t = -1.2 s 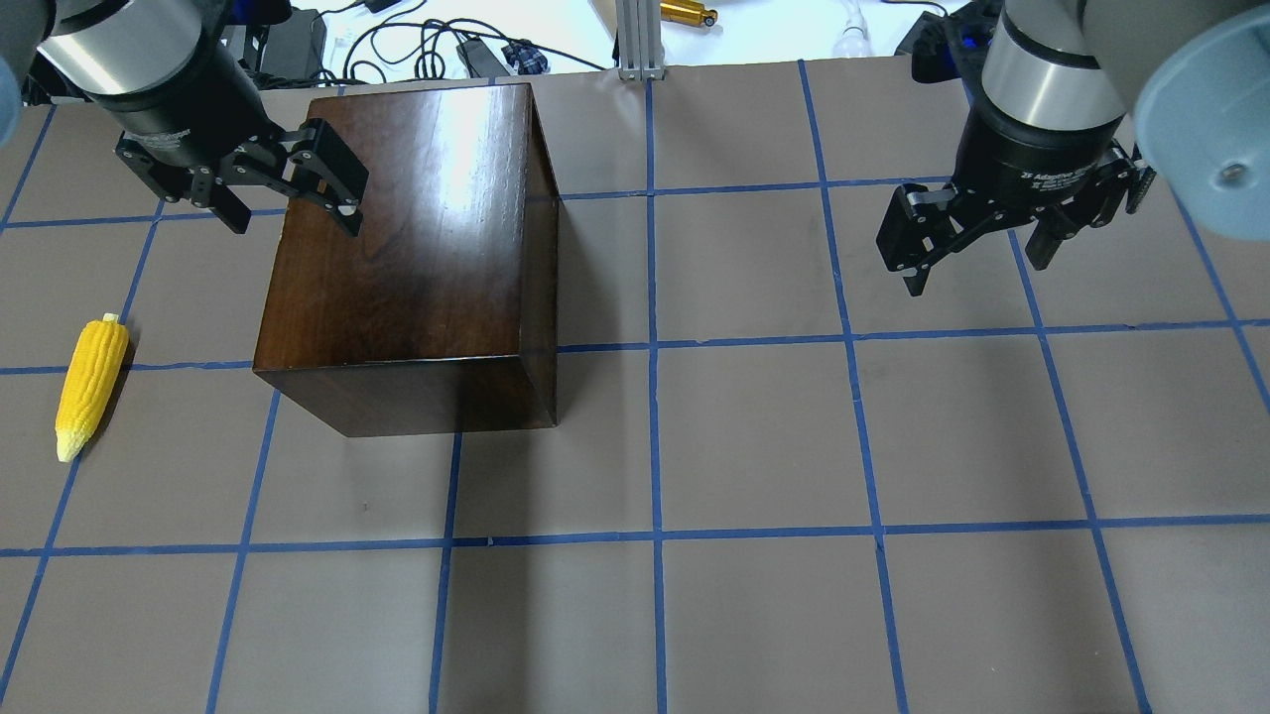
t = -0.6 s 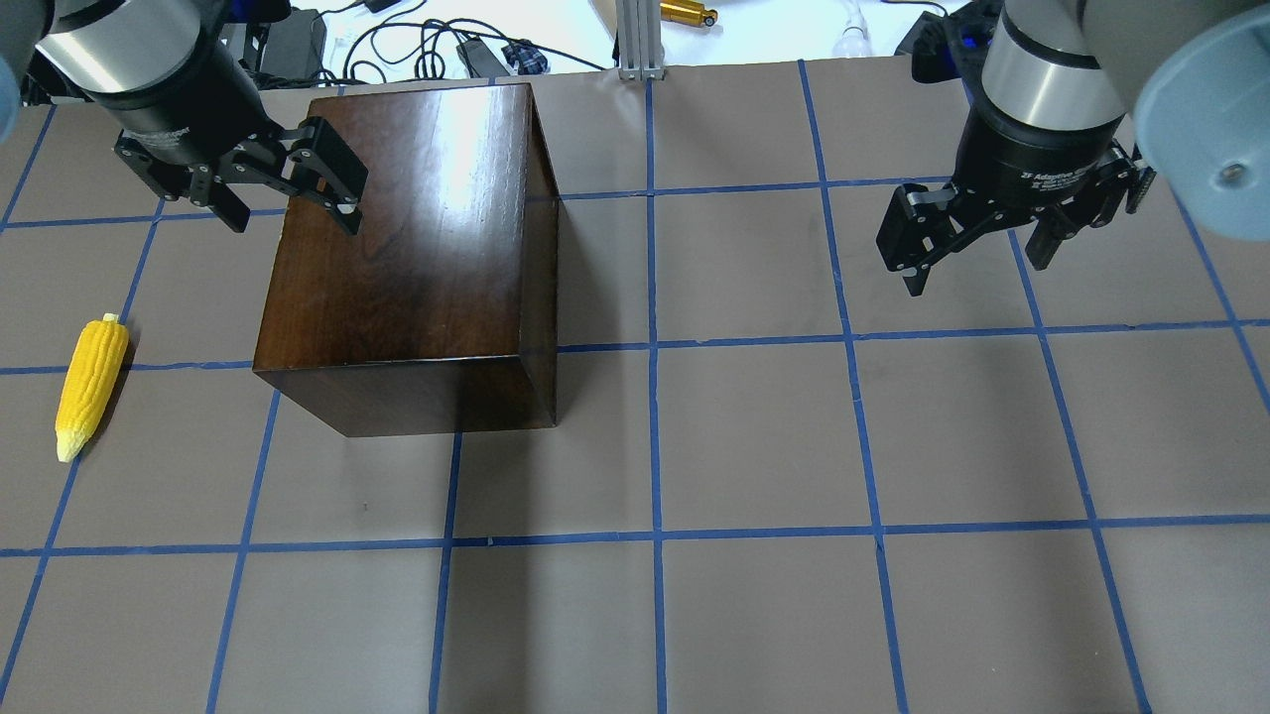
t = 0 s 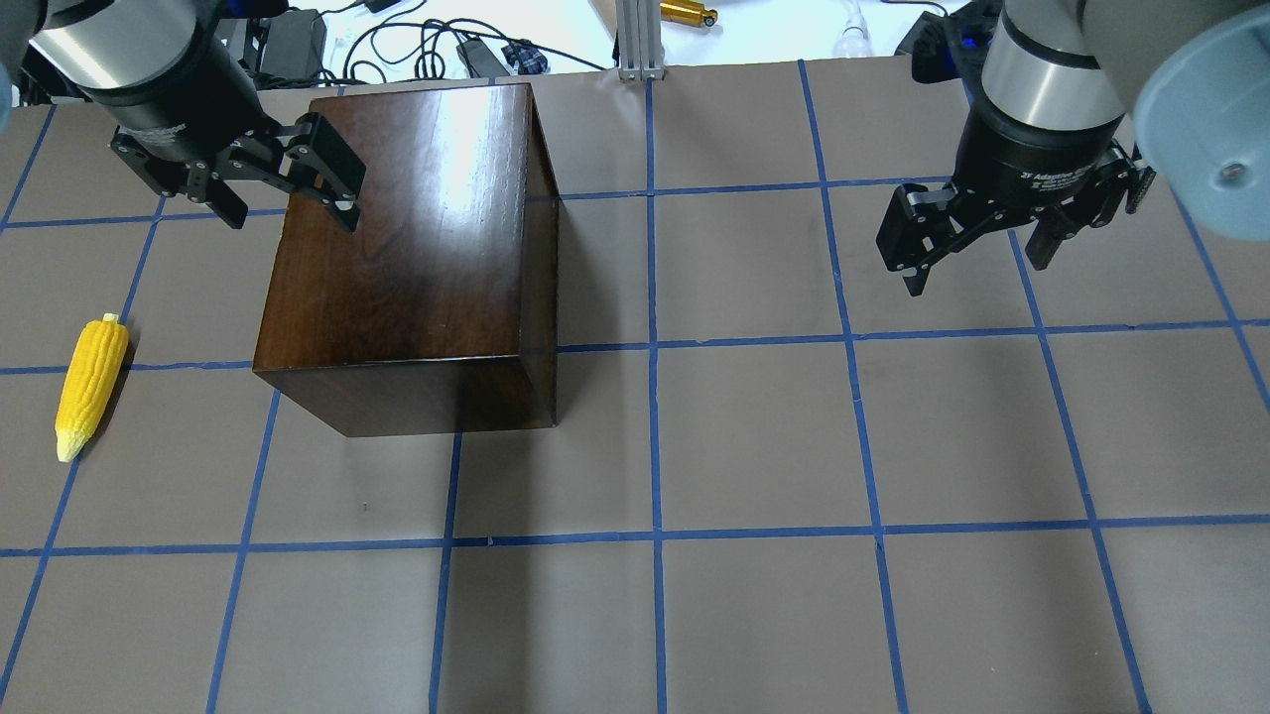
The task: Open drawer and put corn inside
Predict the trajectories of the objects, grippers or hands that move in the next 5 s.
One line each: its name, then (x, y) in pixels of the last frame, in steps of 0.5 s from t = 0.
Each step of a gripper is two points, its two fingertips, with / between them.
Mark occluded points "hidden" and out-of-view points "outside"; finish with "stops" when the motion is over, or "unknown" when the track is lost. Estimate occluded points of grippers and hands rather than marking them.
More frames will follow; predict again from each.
robot's left gripper: (248, 219)/(351, 221) (206, 223)/(308, 220) (108, 249)/(201, 241) (23, 257)/(107, 251) (53, 273)/(123, 263) (135, 282)/(186, 263) (187, 268)/(232, 247) (240, 256)/(286, 238) (253, 264)/(298, 246) (257, 270)/(303, 252) (250, 274)/(296, 256)

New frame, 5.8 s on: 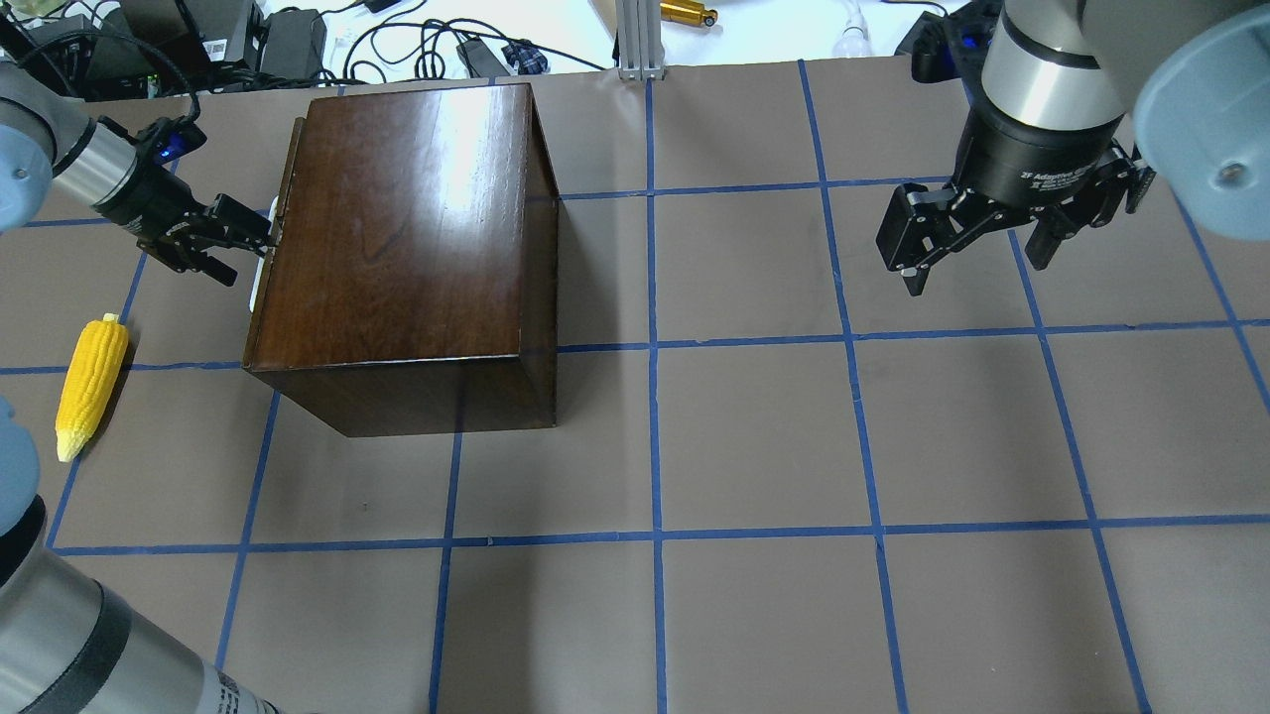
wooden drawer: (349, 256) (320, 260) (301, 262) (283, 264) (265, 265) stops
robot's left gripper: (238, 280)/(285, 264) (210, 292)/(258, 274) (187, 299)/(236, 280) (168, 308)/(218, 288) (148, 314)/(198, 292) (130, 310)/(181, 288) (65, 295)/(128, 278) outside/(66, 297) outside/(56, 321) (35, 348)/(102, 347) (69, 372)/(129, 371)

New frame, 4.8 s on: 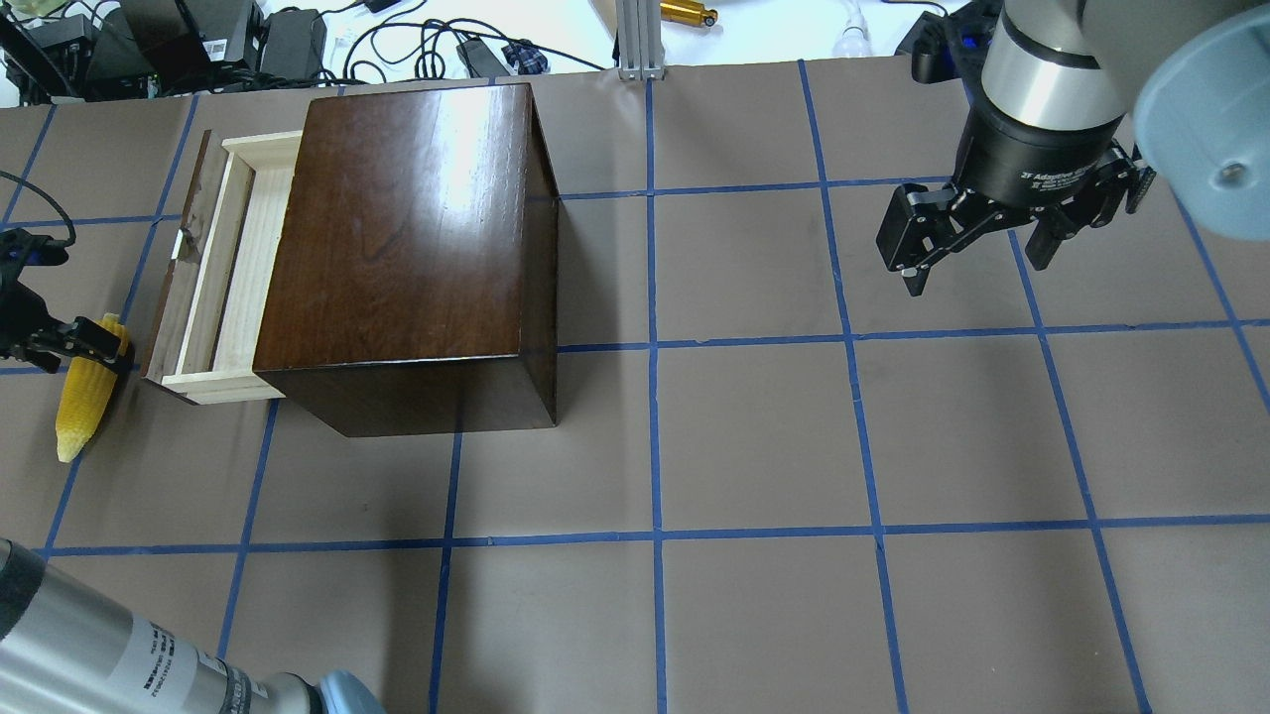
yellow corn cob: (91, 385) (90, 385) (83, 386) (48, 365) (25, 342) (79, 304) (133, 265) (184, 230) (204, 235) (225, 246) (240, 256)
robot's left gripper: (60, 368)/(122, 367) (77, 375)/(133, 374) (93, 377)/(122, 376) (78, 367)/(107, 366) (55, 344)/(59, 344) (39, 296)/(43, 296) (129, 244)/(133, 243) (222, 232)/(226, 232) (239, 238)/(243, 237) (203, 232)/(256, 229) (138, 232)/(226, 226)

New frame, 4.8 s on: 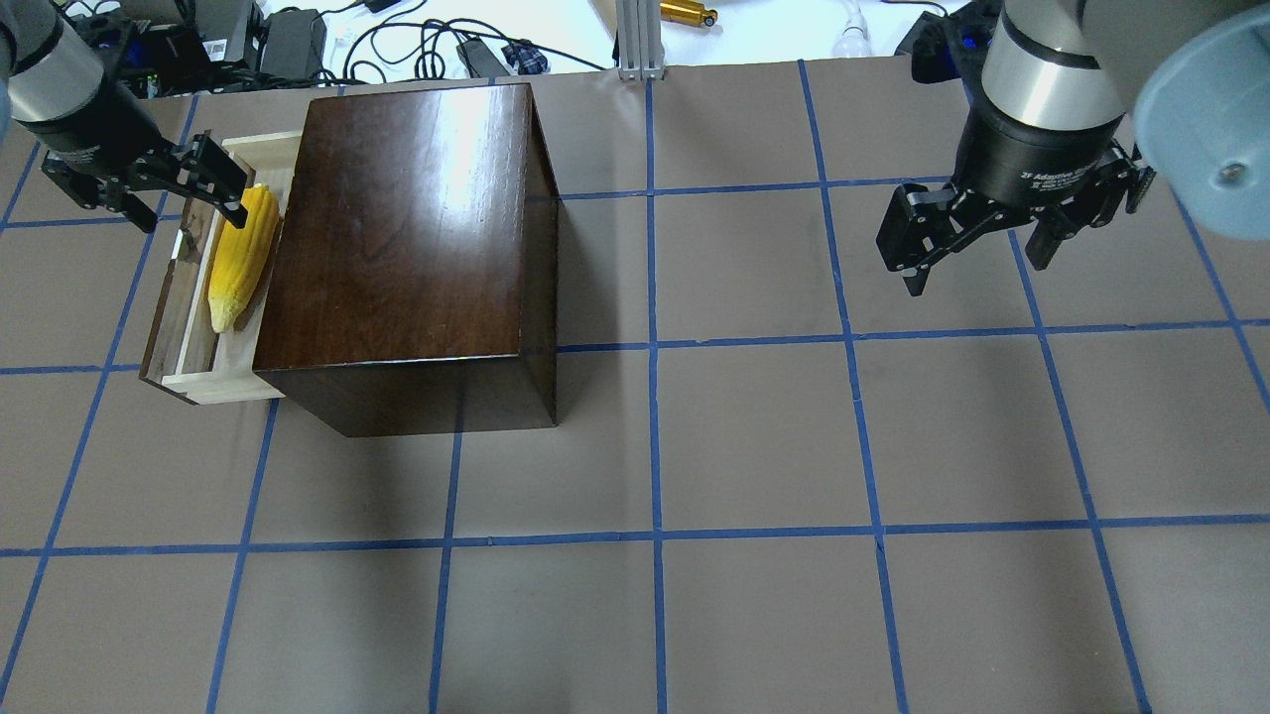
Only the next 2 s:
robot's left gripper: (158, 227)/(241, 222) (90, 257)/(192, 250) (123, 261)/(230, 250) (238, 251)/(342, 246) (244, 255)/(349, 252)

